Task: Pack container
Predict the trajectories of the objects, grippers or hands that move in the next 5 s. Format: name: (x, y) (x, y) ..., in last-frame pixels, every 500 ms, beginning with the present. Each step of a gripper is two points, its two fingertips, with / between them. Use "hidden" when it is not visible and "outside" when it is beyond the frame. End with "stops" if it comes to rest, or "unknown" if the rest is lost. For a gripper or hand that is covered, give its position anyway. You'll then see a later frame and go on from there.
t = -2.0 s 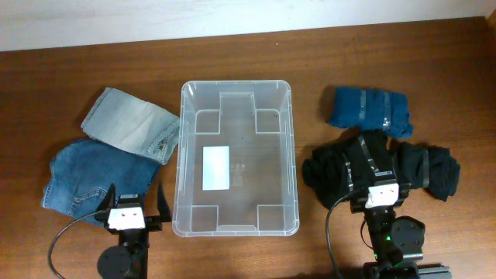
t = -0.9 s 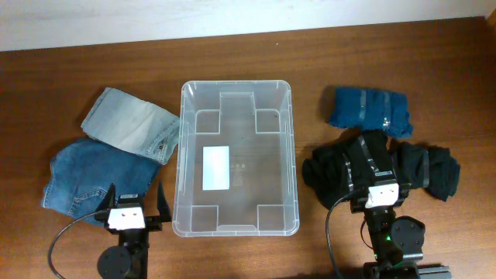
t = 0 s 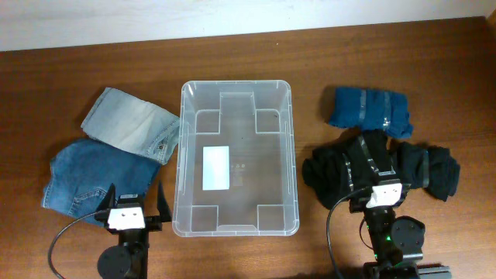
clear plastic bin: (236, 158) (236, 158) (236, 158) (236, 158) (236, 158) (251, 157) (251, 157) (251, 157) (252, 154) stops
robot's left gripper: (115, 184)/(159, 181) (108, 183)/(153, 178) (103, 166)/(149, 161) stops
robot's right gripper: (345, 165)/(386, 161) (350, 158)/(392, 154) (343, 130)/(369, 127) (306, 140)/(306, 140) (285, 154)/(285, 154) (295, 139)/(298, 138) (333, 104)/(353, 102) (290, 101)/(290, 101) (272, 95)/(272, 95) (262, 80)/(262, 80) (272, 82)/(303, 72)

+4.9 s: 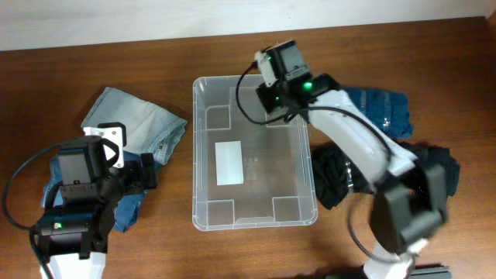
large black clothing roll: (351, 168) (351, 168) (351, 168) (351, 168) (351, 168) (351, 168) (351, 168) (350, 167) (352, 162) (357, 151) (287, 125)
robot's right gripper: (266, 90)/(279, 84) (345, 120)/(385, 133) (336, 155)/(360, 180) (339, 157)/(358, 183) (349, 167)/(364, 198) (361, 174)/(372, 207) (360, 173)/(374, 204) (354, 171)/(362, 190) (357, 184)/(357, 184) (368, 136)/(368, 136) (310, 99)/(310, 99)

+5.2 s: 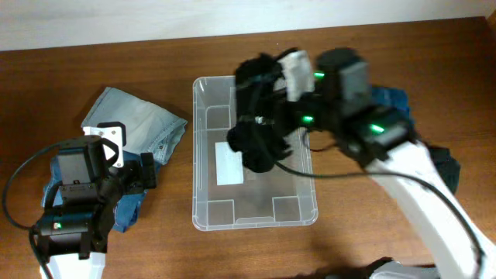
large black clothing roll: (260, 114) (227, 130) (241, 141) (243, 143) (243, 143) (243, 143) (243, 143) (243, 143) (247, 143) (244, 145) (240, 146)
blue clothing roll: (373, 111) (373, 111) (373, 111) (371, 111) (370, 109) (370, 106) (340, 108) (278, 117) (278, 128) (279, 134) (278, 134)
robot's right gripper: (262, 102)/(262, 102) (222, 117)/(222, 117) (248, 119)/(283, 111) (370, 87)/(388, 118) (361, 105)/(369, 135) (364, 108)/(365, 115) (351, 99)/(352, 100) (283, 130)/(285, 130) (270, 124)/(302, 110) (276, 128)/(276, 128) (278, 133)/(278, 132)

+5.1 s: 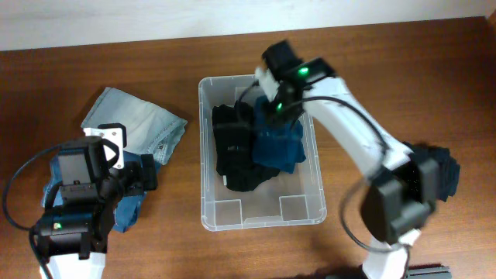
small black clothing roll: (427, 170) (427, 170) (427, 170) (427, 170) (403, 130) (341, 113) (286, 167) (278, 177) (269, 186) (266, 190) (266, 190)
robot's right gripper: (272, 116)/(283, 111) (404, 105)/(429, 133) (423, 174)/(425, 208) (431, 169)/(431, 194) (415, 147)/(415, 148) (317, 107)/(317, 107) (285, 166)/(285, 165) (276, 184)/(272, 158) (270, 139)/(297, 110) (338, 111)/(374, 110) (338, 111)/(374, 110)

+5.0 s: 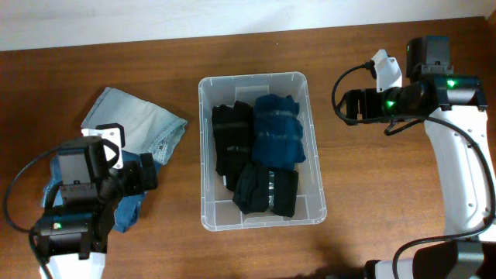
clear plastic bin: (260, 151) (260, 151) (260, 151) (260, 151) (260, 151) (260, 151) (260, 151) (260, 151) (255, 152) (251, 154) (258, 159)
blue clothing roll: (278, 133) (278, 133) (278, 133) (278, 133) (278, 133) (278, 133) (278, 133) (278, 133) (276, 134) (276, 138) (285, 143)
small black clothing roll: (266, 190) (266, 190) (266, 190) (266, 190) (266, 190) (266, 190) (266, 190) (266, 190) (262, 191) (259, 196) (266, 202)
folded dark blue jeans: (100, 183) (100, 183) (100, 183) (103, 179) (107, 175) (116, 141) (174, 111) (250, 151) (251, 168) (243, 171) (250, 176)
folded light blue jeans: (133, 126) (133, 126) (133, 126) (136, 123) (139, 118) (140, 115) hidden (140, 115) stops
robot's left gripper: (105, 166)/(150, 160) (61, 187)/(105, 162) (58, 213)/(79, 178) (89, 224)/(103, 192) (104, 195)/(106, 192) (81, 163)/(84, 160) (174, 118)/(177, 118) (245, 156)/(248, 157) (203, 162)/(235, 174) (220, 112)/(220, 112) (264, 146)/(264, 146)

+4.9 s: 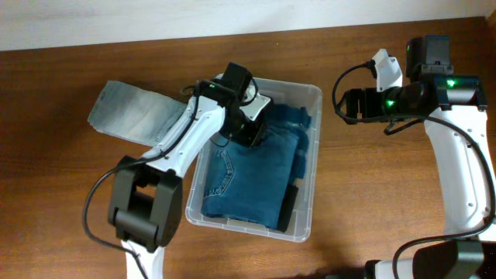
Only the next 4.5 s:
folded light blue jeans: (140, 115) (140, 115) (140, 115) (140, 115) (140, 115) (140, 115) (143, 112) (125, 98) (180, 93) (260, 124)
robot's left gripper: (261, 145)/(261, 145) (232, 128)/(247, 134) (125, 97)/(156, 95) (107, 112)/(139, 105) (97, 142)/(120, 113) (130, 155)/(141, 125) (136, 128)/(136, 127) (120, 109)/(121, 107) (178, 106)/(180, 106) (254, 133)/(256, 135)
robot's right gripper: (338, 110)/(374, 110) (343, 110)/(373, 110) (345, 135)/(345, 135) (318, 123)/(319, 123) (351, 120)/(384, 130) (351, 122)/(383, 132) (350, 125)/(383, 135) (350, 125)/(383, 135) (358, 122)/(391, 135) (370, 122)/(402, 138)

